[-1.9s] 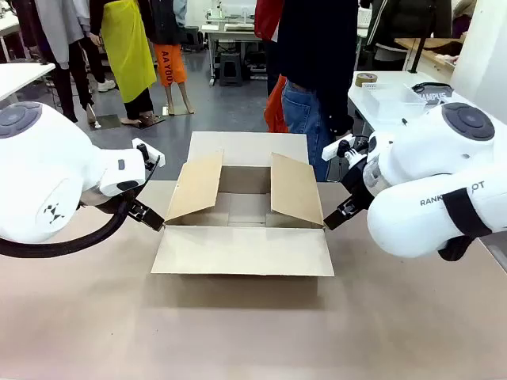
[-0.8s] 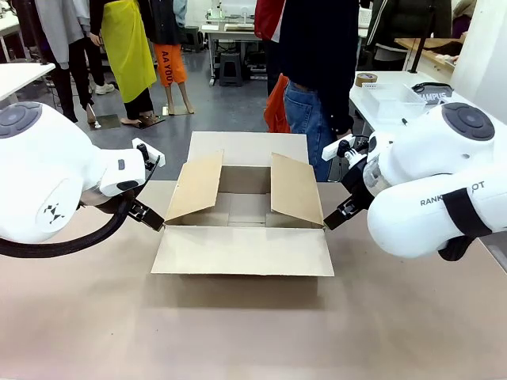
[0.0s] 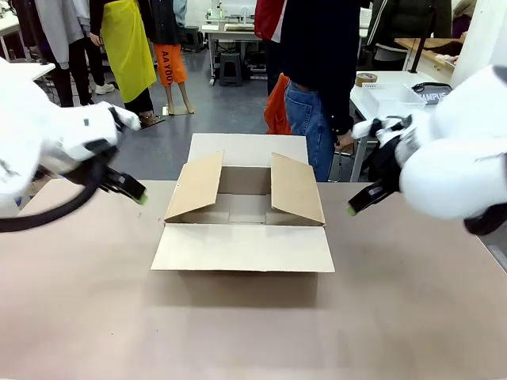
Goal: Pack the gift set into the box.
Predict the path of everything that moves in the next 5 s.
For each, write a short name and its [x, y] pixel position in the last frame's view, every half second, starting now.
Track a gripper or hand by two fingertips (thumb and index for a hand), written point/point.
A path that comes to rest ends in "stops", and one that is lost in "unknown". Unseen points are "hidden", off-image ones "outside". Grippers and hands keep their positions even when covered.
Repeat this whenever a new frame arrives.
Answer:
hand on the left: [349, 147]/[337, 150] [351, 146]/[341, 149] [376, 135]/[373, 134] [402, 123]/[405, 120] [417, 116]/[424, 111] outside [414, 97]/[422, 93] [434, 101]/[442, 99] outside outside outside
robot's left gripper: [146, 205]/[115, 191] [35, 137]/[7, 157] outside outside [102, 90]/[72, 111] [179, 120]/[145, 125] [188, 139]/[154, 143] [223, 151]/[187, 149] [249, 168]/[214, 161] [245, 169]/[210, 161] [241, 173]/[207, 165]
robot's right gripper: [377, 198]/[348, 213] [474, 185]/[446, 169] outside outside [410, 134]/[379, 130] [335, 147]/[312, 165] [356, 193]/[338, 205] [350, 191]/[333, 204] [351, 190]/[334, 203] [351, 190]/[334, 203] [357, 168]/[334, 174]

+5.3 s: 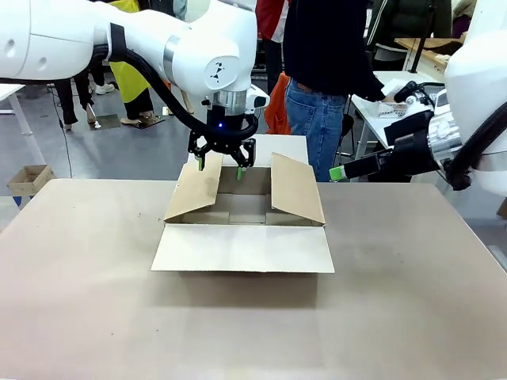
brown cardboard box: [244, 206] [244, 206] [244, 206] [243, 206] [241, 205] [235, 205] stops
hand on the left: [388, 101]/[396, 101] outside outside outside [398, 83]/[405, 82] [390, 87]/[397, 86] [407, 84]/[417, 82] [423, 89]/[434, 86] outside outside outside
robot's left gripper: [239, 178]/[205, 169] [228, 187]/[194, 176] [214, 176]/[179, 164] [193, 166]/[157, 153] [164, 160]/[125, 157] [150, 175]/[116, 185] [141, 180]/[113, 196] stops
robot's right gripper: [356, 169]/[332, 174] [353, 171]/[331, 176] [354, 171]/[332, 176] [354, 171]/[332, 176] [354, 171]/[332, 176] [354, 171]/[332, 176] [354, 171]/[332, 176] [333, 159]/[306, 168] [340, 148]/[307, 163] [325, 156]/[293, 174] [305, 182]/[273, 208]

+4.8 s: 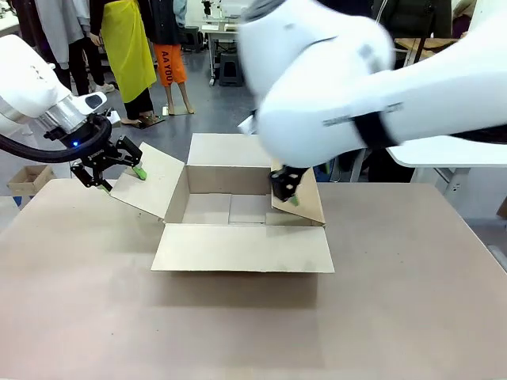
brown cardboard box: [233, 205] [233, 205] [233, 205] [233, 205] [233, 205] [243, 206] stops
white plastic basket: hidden hidden hidden hidden hidden hidden hidden [362, 116] [331, 109] [280, 107] [242, 157]
grey CAMPUS pencil pouch: hidden hidden hidden hidden hidden hidden hidden hidden hidden [274, 106] [246, 163]
white digital clock: hidden hidden hidden hidden hidden hidden hidden hidden hidden [292, 91] [262, 137]
hand on the left: outside outside outside outside outside outside [318, 98]/[314, 110] [311, 104]/[306, 118] [292, 88]/[289, 105] [241, 81]/[231, 89] [193, 131]/[179, 139]
robot's right gripper: [327, 172]/[298, 200] [288, 184]/[252, 201] [301, 187]/[267, 200] [315, 168]/[282, 183] [347, 153]/[311, 168] [382, 182]/[342, 188] stops

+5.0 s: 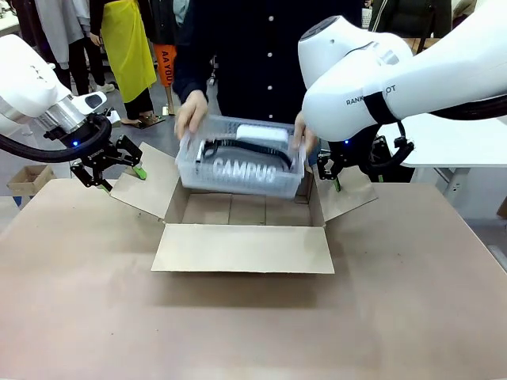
brown cardboard box: [243, 206] [243, 206] [243, 206] [243, 206] [242, 206] [242, 206] [242, 206] [242, 206] [244, 206] [244, 217] [245, 211]
white plastic basket: [242, 157] [242, 198] [242, 207] stops
grey CAMPUS pencil pouch: [246, 163] [246, 207] [246, 216] stops
white digital clock: [262, 137] [262, 187] [262, 197] stops
white marker with black cap: [200, 155] [200, 203] [200, 212] [200, 212] [200, 212] [200, 212] [200, 212] [200, 212] hidden hidden hidden
hand on the left: [193, 131]/[179, 139] [208, 176]/[180, 189] outside outside outside outside outside [163, 151]/[139, 148] [190, 172]/[182, 176] [151, 173]/[167, 196] [130, 208]/[166, 234]
hand on the right: [295, 147]/[307, 156] [293, 189]/[306, 198] outside outside outside outside outside [373, 148]/[362, 165] [313, 164]/[312, 173] [298, 171]/[319, 185] [298, 173]/[323, 189]
robot's left gripper: [143, 178]/[114, 193] [143, 178]/[114, 193] [143, 178]/[114, 193] [126, 150]/[97, 170] [22, 108]/[18, 151] outside outside outside stops
robot's right gripper: [380, 180]/[340, 187] [380, 180]/[340, 187] [380, 180]/[340, 187] [390, 161]/[347, 166] [451, 168]/[417, 150] [447, 225]/[441, 190] [458, 223]/[447, 190] stops

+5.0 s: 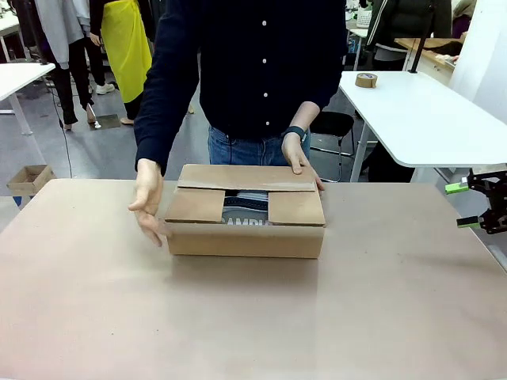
brown cardboard box: [245, 211] [244, 213] [245, 220] [246, 229] stops
hand on the left: [130, 208]/[166, 234] [183, 202]/[176, 226] [208, 188]/[181, 198] [226, 172]/[185, 165] [226, 174]/[189, 187] [226, 174]/[191, 193] stops
hand on the right: [298, 173]/[323, 189] [262, 173]/[280, 175] [269, 189]/[287, 199] [286, 209]/[307, 233] [279, 185]/[300, 205] [278, 179]/[299, 199] stops
robot's left gripper: outside outside outside outside outside [60, 127]/[79, 159] [115, 156]/[128, 169] [177, 172]/[178, 163] [193, 182]/[192, 166] [193, 182]/[192, 166] [200, 196]/[202, 171]
robot's right gripper: [458, 223]/[447, 191] [458, 223]/[447, 191] [458, 223]/[447, 191] [458, 223]/[447, 191] [457, 223]/[446, 191] [359, 193]/[344, 180] [327, 186]/[317, 186] [275, 176]/[276, 198] [258, 182]/[263, 210] [265, 198]/[269, 223] [268, 200]/[270, 221]

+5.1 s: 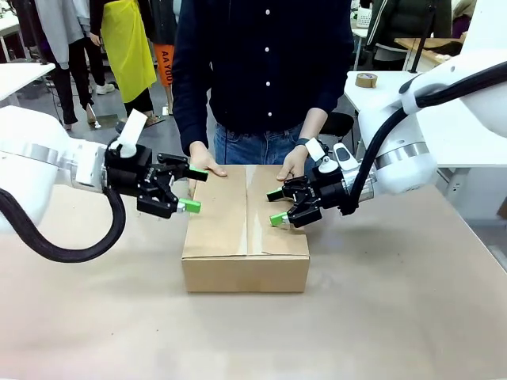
brown tape roll: [366, 80] [366, 80] [366, 80] [366, 80] [366, 80] [366, 80] [365, 81] [365, 82] [335, 87] [285, 96] [246, 102]
hand on the left: [226, 174]/[191, 193] [226, 174]/[191, 193] [226, 174]/[191, 193] [225, 174]/[191, 192] [227, 172]/[199, 187] [251, 161]/[244, 174] [287, 135]/[281, 148] [323, 109]/[317, 122] [313, 98]/[308, 110] [272, 97]/[269, 107] [240, 97]/[238, 104]
hand on the right: [279, 178]/[298, 197] [279, 178]/[298, 197] [279, 178]/[298, 197] [279, 178]/[298, 196] [287, 174]/[302, 187] [314, 157]/[321, 164] [332, 124]/[341, 132] [349, 92]/[362, 99] [328, 79]/[339, 88] [279, 81]/[289, 92] [241, 82]/[248, 94]
robot's left gripper: [201, 205]/[207, 175] [207, 226]/[214, 197] [215, 225]/[219, 198] stops

